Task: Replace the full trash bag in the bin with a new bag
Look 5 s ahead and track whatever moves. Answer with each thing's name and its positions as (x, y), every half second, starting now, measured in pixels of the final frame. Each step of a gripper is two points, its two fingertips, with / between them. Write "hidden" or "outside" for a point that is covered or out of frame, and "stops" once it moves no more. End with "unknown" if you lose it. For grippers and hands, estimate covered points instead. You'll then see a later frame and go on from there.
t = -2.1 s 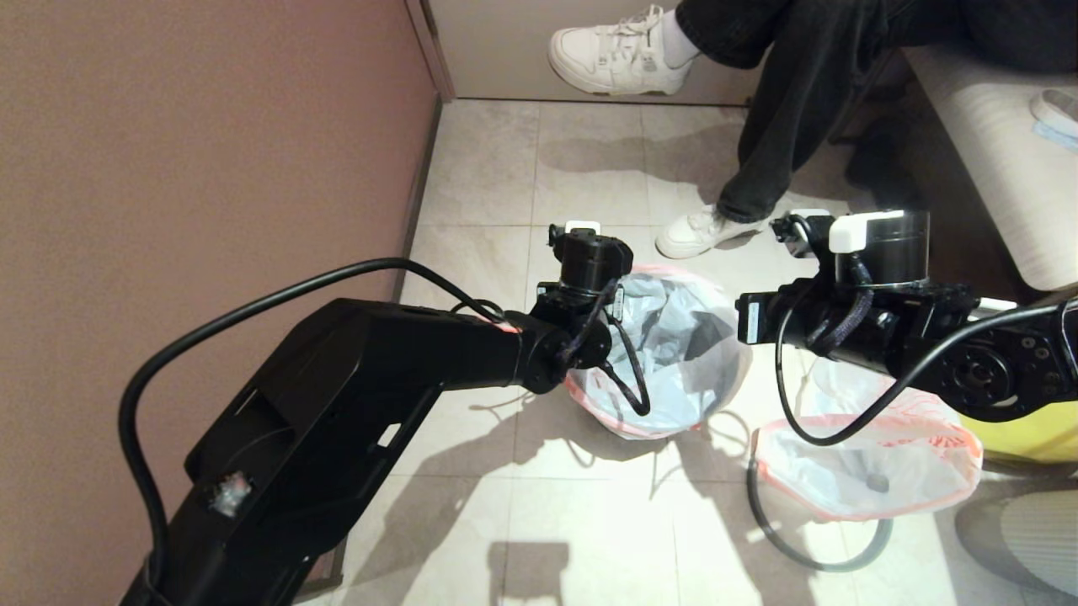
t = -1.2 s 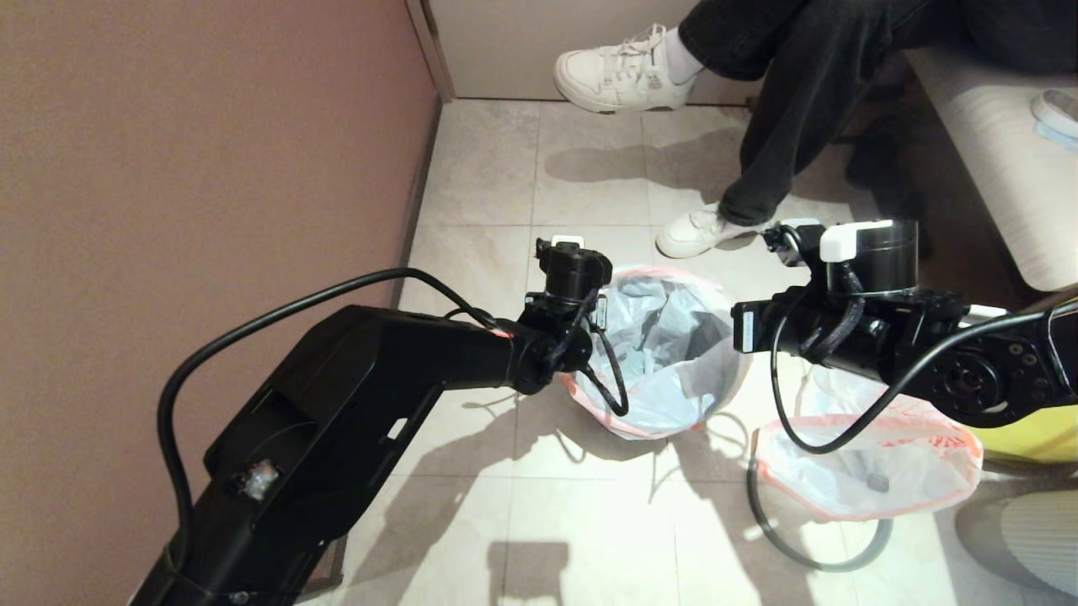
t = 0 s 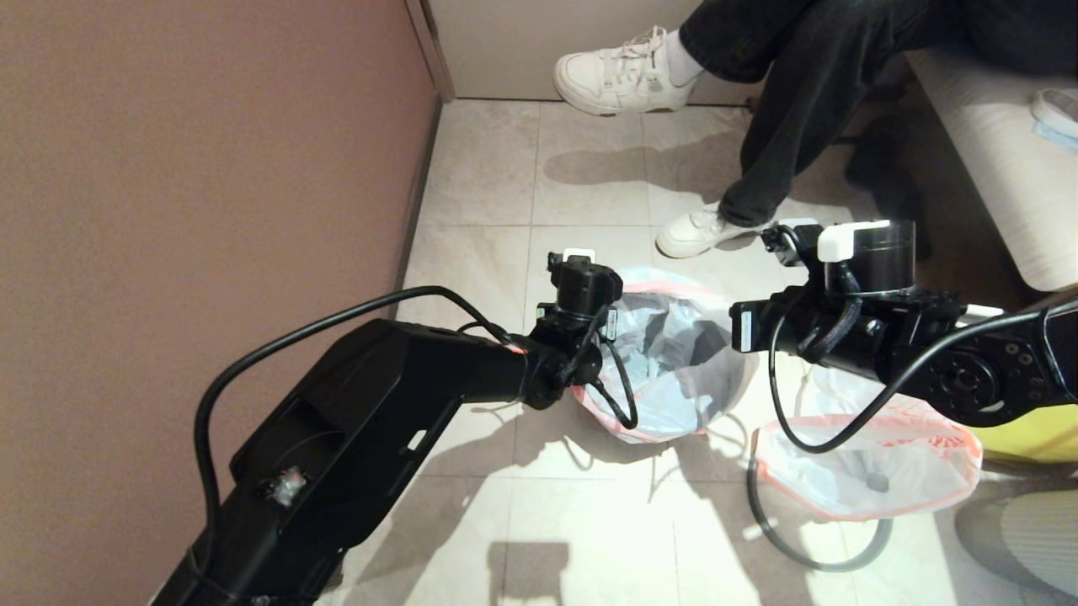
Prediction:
white drawstring trash bag: (657, 355) (657, 355) (653, 357) (652, 357) (643, 363) (617, 382) (628, 380) (665, 373) (647, 379) (605, 393) (620, 384)
dark gray trash bin: (650, 364) (650, 364) (650, 364) (650, 364) (643, 369) (619, 385) (628, 385) (659, 380) (645, 385) (611, 398) (621, 390)
robot's left gripper: (574, 305)/(575, 305) (588, 292)/(589, 292) (628, 311)/(629, 311) (670, 354)/(671, 354) (605, 392)/(606, 392) (548, 420)/(549, 420) (557, 387)/(558, 387) (636, 357)/(637, 357) (618, 380)/(619, 381) (549, 424)/(550, 425) (566, 395)/(567, 396)
robot's right gripper: (735, 309)/(737, 309) (733, 312)/(734, 312) (744, 296)/(746, 296) (771, 262)/(773, 262) (795, 240)/(797, 240) stops

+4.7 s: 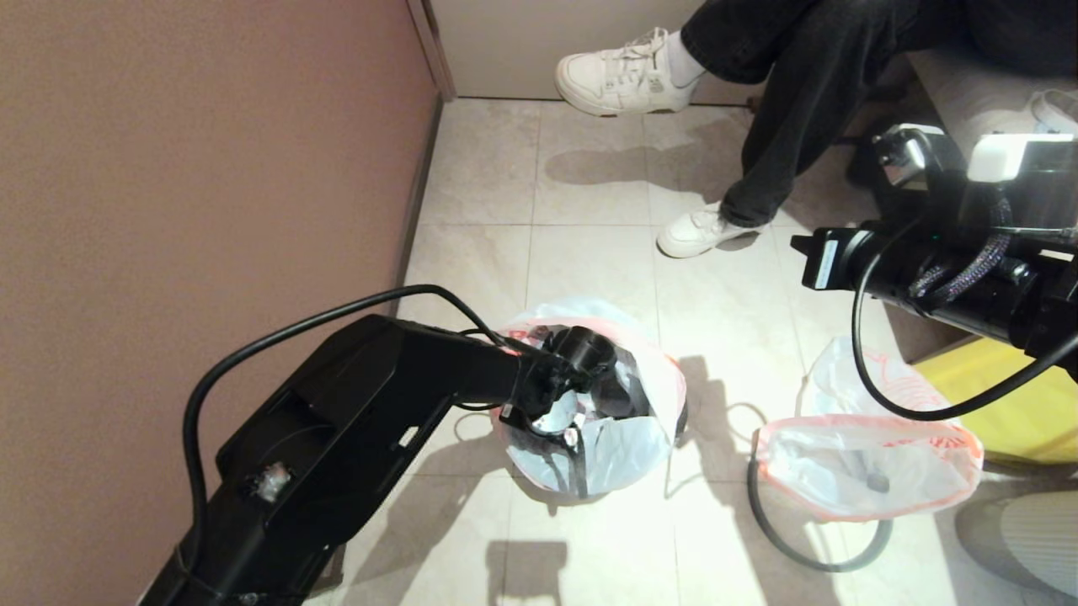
white drawstring trash bag: (591, 397) (634, 377) (630, 391) (594, 370) (650, 362) (649, 362) (640, 364) (607, 373) (616, 389) (636, 392) (618, 391)
dark gray trash bin: (600, 402) (631, 383) (627, 397) (601, 384) (645, 372) (645, 372) (638, 374) (610, 382) (616, 394) (632, 397) (617, 398)
robot's left gripper: (537, 420)/(538, 421) (597, 386)/(598, 386) (597, 358)/(598, 359) (548, 349)/(549, 350) (604, 341)/(605, 342) (647, 346)/(648, 347) (645, 352)/(646, 353) (582, 394)/(583, 394) (555, 388)/(555, 389) (606, 388)/(607, 389) (575, 402)/(575, 403)
robot's right gripper: (800, 239)/(801, 239) (799, 239)/(801, 239) (795, 240)/(797, 240) (798, 235)/(800, 235) (806, 227)/(808, 227) (815, 221)/(817, 221) (813, 222)/(814, 222) stops

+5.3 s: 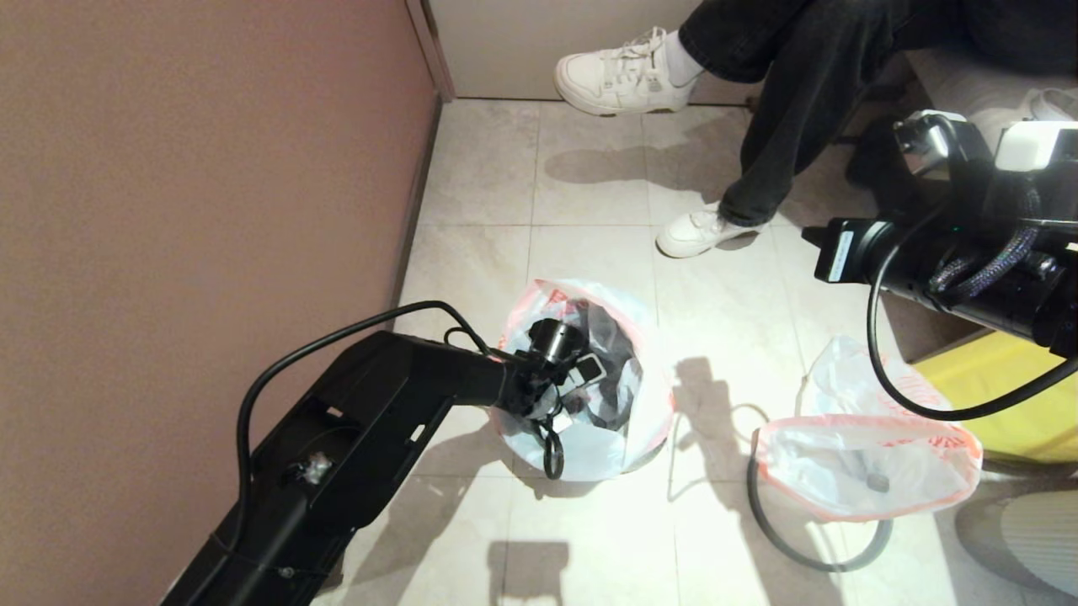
white drawstring trash bag: (583, 380) (532, 395) (556, 401) (586, 408) (615, 414) (641, 400) stops
dark gray trash bin: (590, 391) (558, 402) (574, 407) (594, 412) (613, 417) (636, 404) stops
robot's left gripper: (544, 401)/(545, 402) (484, 402)/(484, 403) (569, 398)/(569, 399) (593, 414)/(594, 415) (609, 413)/(610, 414) (630, 341)/(631, 341) (589, 296)/(590, 296) (507, 328)/(508, 328) (346, 344)/(348, 344) (197, 362)/(200, 362) (16, 424)/(19, 423)
robot's right gripper: (807, 229)/(809, 229) (808, 224)/(810, 224) (814, 224)/(815, 224) (814, 224)/(816, 224) (812, 225)/(814, 225) (802, 240)/(804, 240) (878, 231)/(880, 231) (1050, 296)/(1053, 296) outside outside outside

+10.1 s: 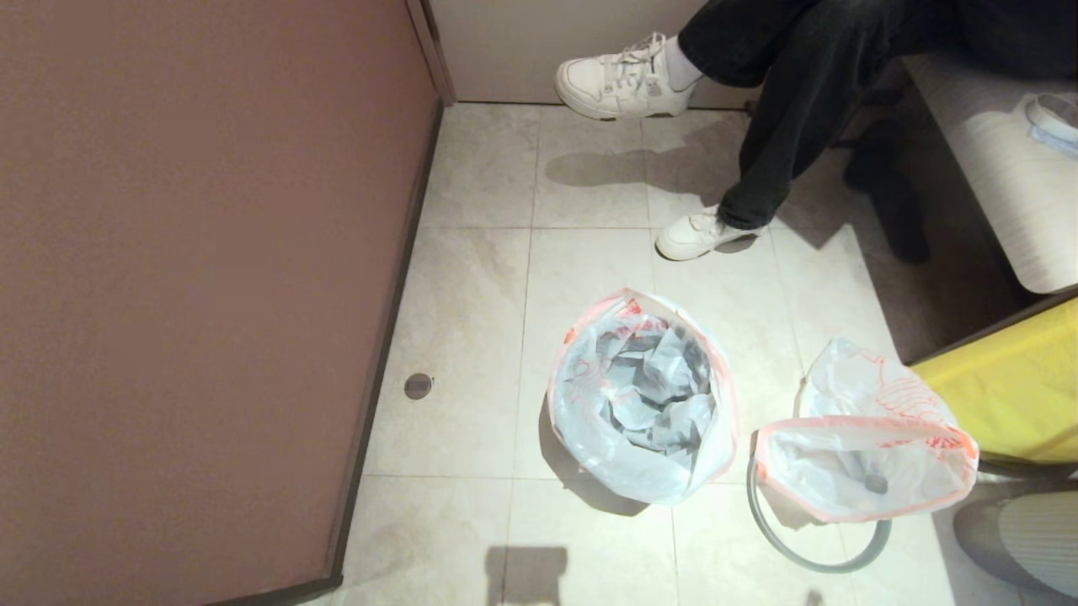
robot's right gripper: outside outside outside outside outside outside outside (1003, 516)/(1004, 517) (964, 489)/(965, 490) (926, 510)/(927, 511) (890, 520)/(899, 523)

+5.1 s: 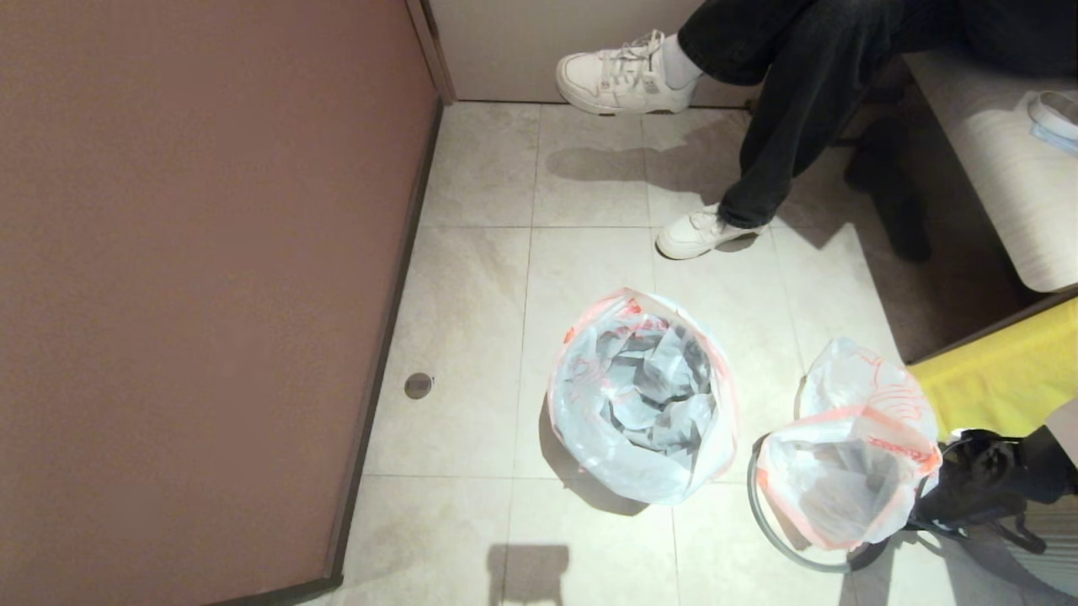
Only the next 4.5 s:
crumpled white bag with red print: (851, 446) (849, 451) (849, 451) (850, 454) (849, 419) (826, 386) (808, 396) stops
gray plastic bin ring: (819, 497) (818, 498) (815, 505) (821, 513) (870, 512) (925, 528) (947, 531) (906, 486) (792, 457) (678, 429)
robot's right gripper: (886, 519)/(900, 524) (870, 519)/(910, 533) (883, 531)/(886, 532) (896, 540)/(898, 541) (959, 510)/(961, 511) (1068, 564)/(1072, 566) outside outside (878, 427)/(881, 428) (737, 430)/(739, 431)

